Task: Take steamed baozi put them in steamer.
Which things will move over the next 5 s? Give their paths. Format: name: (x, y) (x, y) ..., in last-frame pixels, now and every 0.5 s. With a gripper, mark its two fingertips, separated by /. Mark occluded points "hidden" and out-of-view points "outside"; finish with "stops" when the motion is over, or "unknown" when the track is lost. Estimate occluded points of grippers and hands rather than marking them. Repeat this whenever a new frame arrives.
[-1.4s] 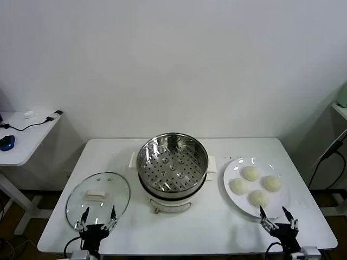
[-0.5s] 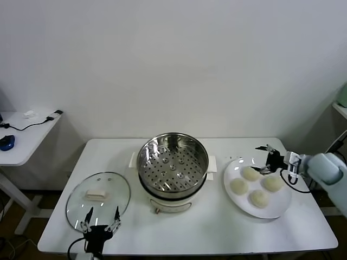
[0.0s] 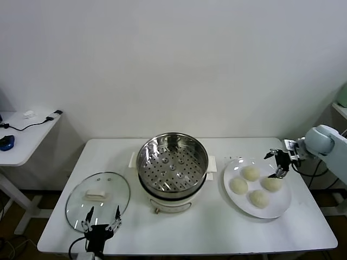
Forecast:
white baozi: (250, 173) (250, 173) (250, 173) (240, 168) (217, 155) (195, 142) (178, 149) (171, 152) stops
robot's right gripper: (267, 159)/(269, 177) (259, 161)/(261, 178) (253, 163)/(255, 179) (253, 165)/(254, 178) (246, 144)/(250, 157) (189, 134)/(201, 147) (167, 146)/(183, 152) (166, 147)/(181, 152) (167, 135)/(186, 143) (228, 127)/(240, 144) (243, 164)/(248, 182)

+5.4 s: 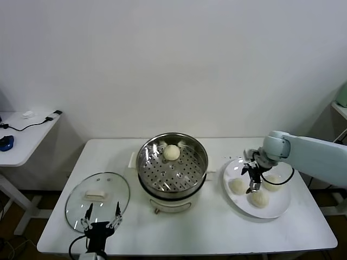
white baozi: (239, 186) (239, 186) (237, 171) (202, 155) (165, 147) (155, 164) stops
robot's left gripper: (91, 204)/(117, 202) (89, 203)/(115, 201) (90, 201)/(116, 199) stops
robot's right gripper: (245, 175)/(248, 193) (242, 180)/(243, 194) (241, 171)/(242, 183) (212, 127)/(213, 141) (168, 141)/(168, 156) (161, 157)/(161, 171) (161, 151)/(162, 171) (208, 131)/(212, 151) (252, 168)/(259, 188) (263, 186)/(268, 207) (262, 186)/(266, 206)

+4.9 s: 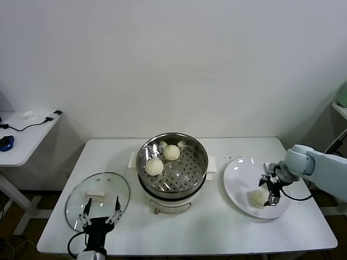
white baozi: (259, 198) (258, 190) (256, 182) (220, 154) (187, 166) (177, 178) (173, 179) (170, 181) stops
robot's right gripper: (262, 186)/(266, 206) (261, 189)/(264, 205) (257, 175)/(261, 190) (215, 135)/(226, 148) (179, 160)/(195, 166) (165, 179)/(180, 182) (160, 175)/(182, 180) (209, 130)/(226, 144) (266, 149)/(275, 168) (277, 170)/(283, 189) (275, 173)/(278, 190)

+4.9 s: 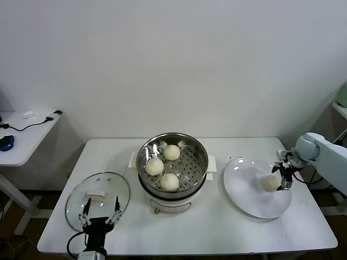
white baozi: (272, 183) (256, 165) (241, 147) (226, 129) (188, 146) (191, 160) (190, 165) stops
robot's left gripper: (89, 199)/(116, 197) (90, 198)/(116, 196) (91, 196)/(117, 195) (89, 195)/(116, 193) (87, 195)/(114, 193) (87, 196)/(114, 194) (87, 196)/(113, 194) (88, 196)/(114, 195) (88, 195)/(113, 194) (86, 193)/(111, 193) (75, 189)/(100, 191)
robot's right gripper: (275, 172)/(279, 190) (274, 174)/(277, 188) (270, 164)/(273, 177) (232, 123)/(235, 138) (193, 137)/(196, 152) (195, 151)/(197, 166) (194, 156)/(196, 173) (193, 140)/(194, 159) (214, 91)/(203, 107) (266, 107)/(247, 116) (276, 171)/(256, 174)

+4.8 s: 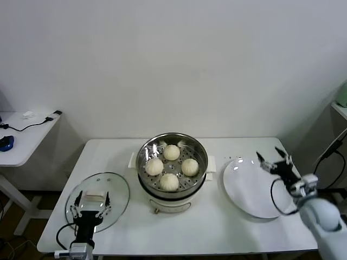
glass lid with white handle: (98, 203) (98, 203) (98, 203) (98, 203) (98, 203) (97, 203) (97, 203) (85, 184) (100, 172) (133, 164) (165, 158)
robot's left gripper: (81, 192)/(107, 193) (68, 187)/(90, 193) (74, 195)/(85, 205) (80, 191)/(89, 201) (83, 183)/(91, 193) (87, 184)/(92, 191) (89, 189)/(90, 190) (77, 175)/(78, 176) (74, 148)/(75, 149) (115, 140)/(116, 141) (151, 139)/(152, 141)
robot's right gripper: (276, 144)/(257, 148) (275, 190)/(255, 192) (277, 191)/(257, 192) (277, 193)/(257, 193) (278, 197)/(257, 197) (276, 198)/(256, 199) (275, 199)/(255, 200) (274, 199)/(253, 200) (274, 197)/(253, 198) (271, 197)/(250, 198) (274, 199)/(253, 200)

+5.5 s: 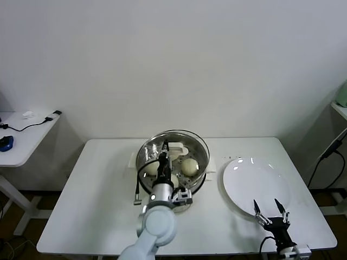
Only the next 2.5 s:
robot's left gripper: (164, 141)/(165, 142) (164, 144)/(164, 145) (161, 144)/(161, 146) (163, 144)/(165, 150) (161, 139)/(166, 154) (136, 138)/(158, 150)

